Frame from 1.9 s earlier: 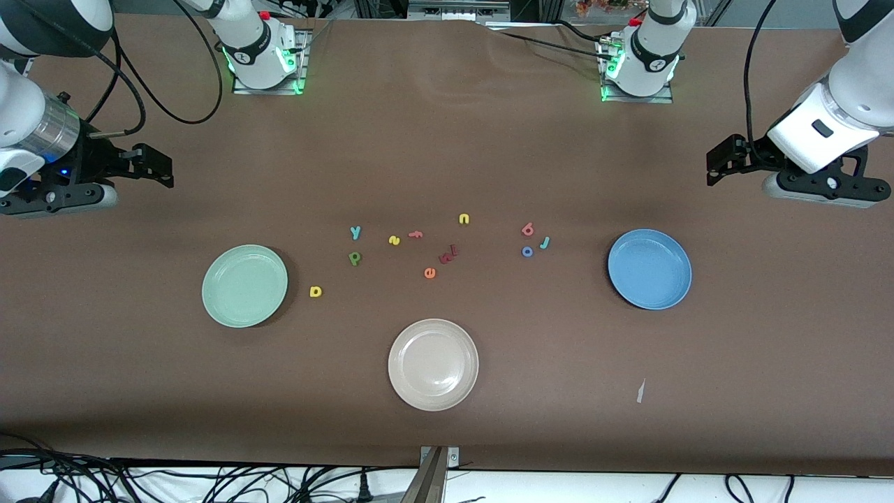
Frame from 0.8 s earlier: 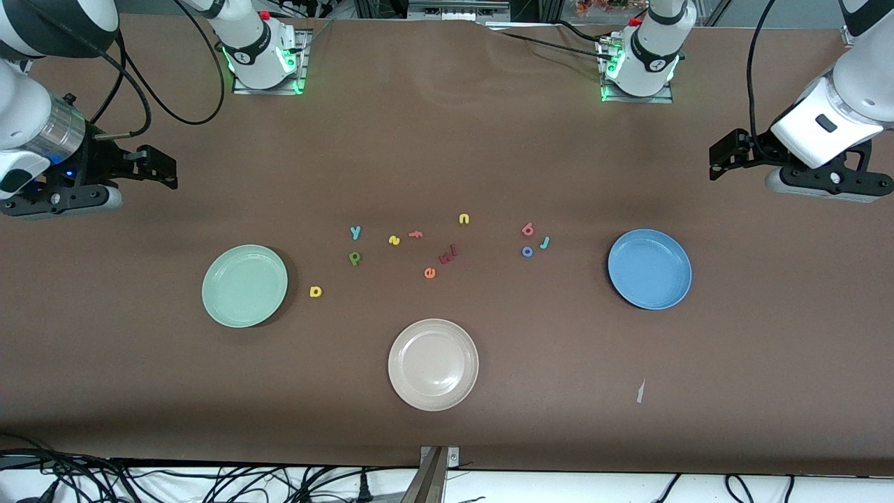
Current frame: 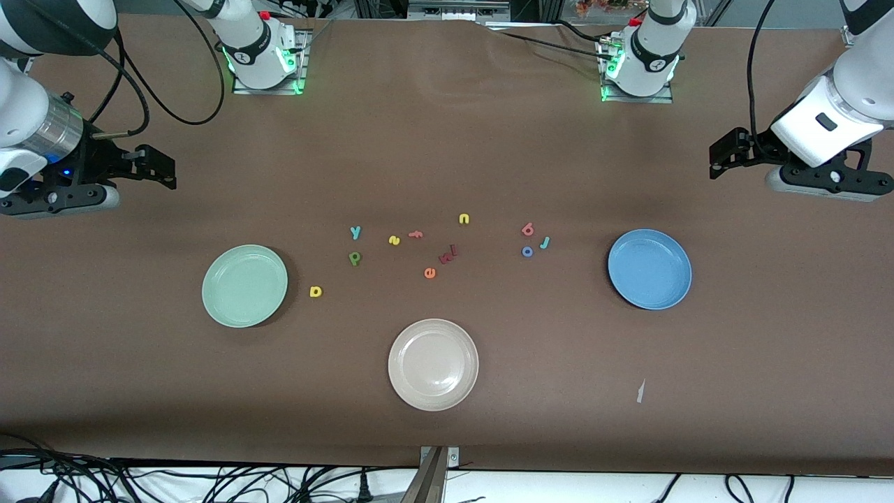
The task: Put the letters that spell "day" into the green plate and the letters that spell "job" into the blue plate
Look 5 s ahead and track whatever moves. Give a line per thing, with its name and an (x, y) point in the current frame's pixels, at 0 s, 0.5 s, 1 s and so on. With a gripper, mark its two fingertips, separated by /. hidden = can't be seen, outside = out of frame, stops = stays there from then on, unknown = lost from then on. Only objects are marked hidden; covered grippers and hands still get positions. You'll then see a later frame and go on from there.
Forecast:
robot's left gripper: (713, 174)/(768, 181) (712, 173)/(768, 180) (712, 173)/(768, 180) (712, 172)/(768, 179) (712, 171)/(768, 178) (712, 171)/(768, 178) (712, 171)/(768, 178) (704, 170)/(758, 178) (650, 184)/(699, 196) (575, 216)/(616, 233) (549, 239)/(585, 255)

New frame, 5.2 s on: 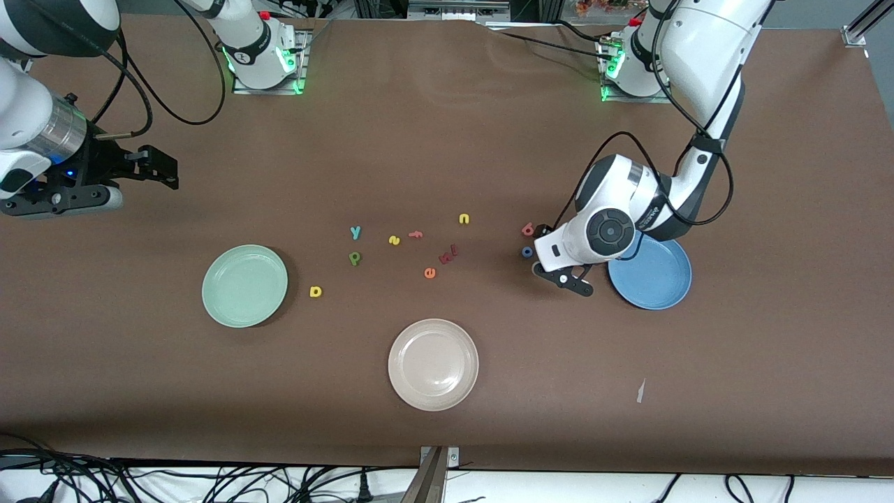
robot's left gripper: (544, 238)/(579, 254) (528, 227)/(560, 242) (541, 236)/(562, 245) (539, 238)/(557, 245) (547, 241)/(551, 242) (590, 244)/(594, 246) (641, 257)/(644, 260) (624, 249)/(639, 269) (559, 231)/(590, 255) (515, 228)/(549, 242) (518, 238)/(550, 253)
robot's right gripper: (121, 191)/(175, 184) (121, 191)/(175, 184) (121, 191)/(174, 184) (121, 191)/(175, 184) (144, 194)/(197, 187) (204, 257)/(253, 249) (257, 317)/(299, 313) (298, 306)/(335, 304) (299, 299)/(335, 297) (304, 294)/(335, 293) (315, 293)/(329, 292)

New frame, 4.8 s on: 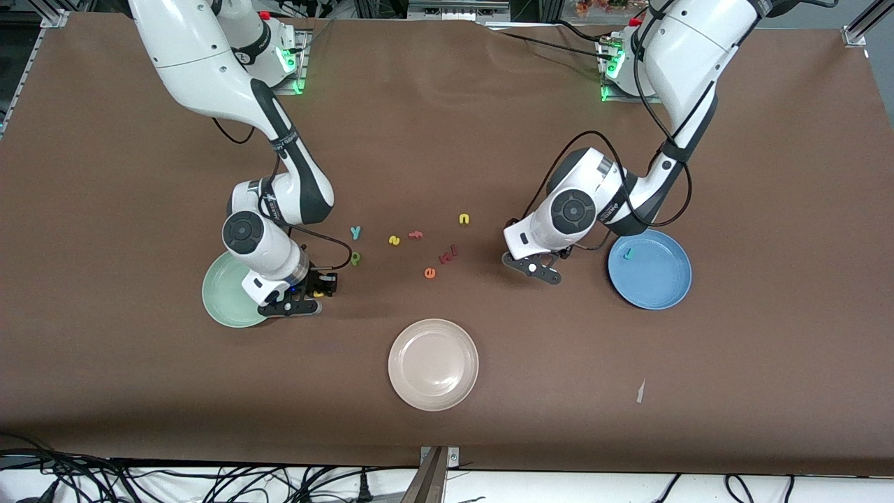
yellow letter d: (316, 291) (316, 291) (267, 288) (253, 295) hidden (253, 295) stops
robot's left gripper: (515, 235)/(548, 250) (516, 241)/(545, 256) (521, 245)/(537, 253) (525, 248)/(534, 252) (571, 249)/(580, 255) (648, 261)/(655, 269) (644, 256)/(655, 270) (616, 243)/(639, 273) (559, 229)/(591, 249) (521, 226)/(556, 235) (514, 229)/(547, 237)
robot's right gripper: (313, 294)/(330, 292) (316, 293)/(327, 292) (266, 288)/(279, 286) (226, 285)/(255, 279) (305, 266)/(339, 263) (332, 263)/(363, 261) (337, 258)/(367, 257) (343, 256)/(368, 254) (344, 256)/(365, 254) (348, 256)/(362, 255) (345, 257)/(356, 255)

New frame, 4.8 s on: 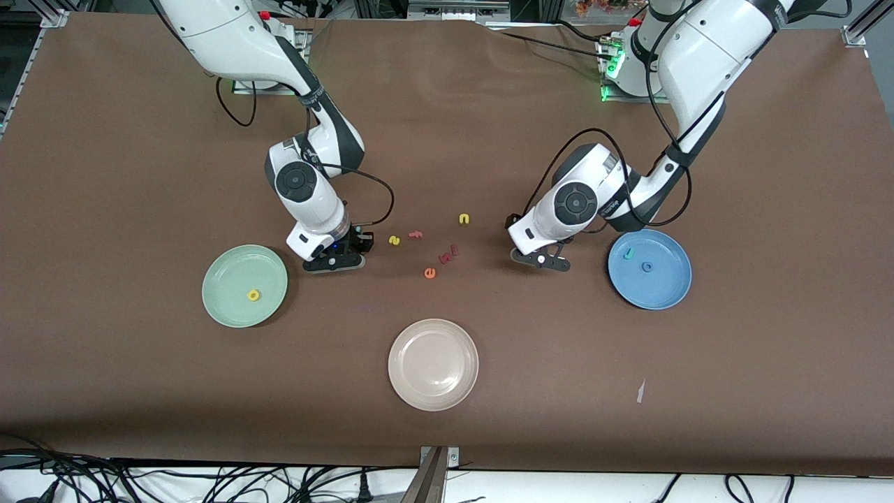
teal letter y: hidden (355, 232) (355, 232) (355, 232) hidden hidden hidden hidden hidden hidden (256, 256)
robot's left gripper: (516, 228)/(550, 236) (515, 227)/(545, 234) (523, 230)/(535, 234) (534, 229)/(545, 232) (575, 235)/(586, 240) (627, 259)/(636, 268) (619, 273)/(625, 283) (620, 266)/(633, 290) (632, 246)/(653, 283) (677, 196)/(709, 236) (707, 190)/(748, 226)
robot's right gripper: (349, 257)/(361, 255) (294, 261)/(307, 258) (226, 264)/(250, 256) (292, 244)/(322, 239) (328, 232)/(355, 230) (344, 229)/(370, 227) (347, 230)/(368, 229) (350, 231)/(362, 230) (351, 231)/(360, 230) (278, 248)/(288, 245) (215, 257)/(245, 249)

